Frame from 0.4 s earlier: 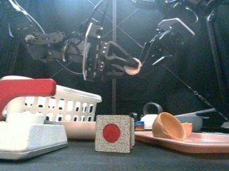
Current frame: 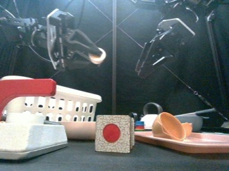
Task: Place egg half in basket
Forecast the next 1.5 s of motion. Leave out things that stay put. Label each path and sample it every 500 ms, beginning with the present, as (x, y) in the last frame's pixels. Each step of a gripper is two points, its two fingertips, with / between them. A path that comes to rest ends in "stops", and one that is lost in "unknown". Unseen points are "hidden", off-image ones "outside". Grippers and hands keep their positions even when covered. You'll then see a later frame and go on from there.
orange egg half: (97, 56) (54, 73) (42, 96) hidden
left gripper: (101, 54)/(97, 64) (58, 72)/(51, 78) (44, 81)/(36, 87) (42, 82)/(34, 88)

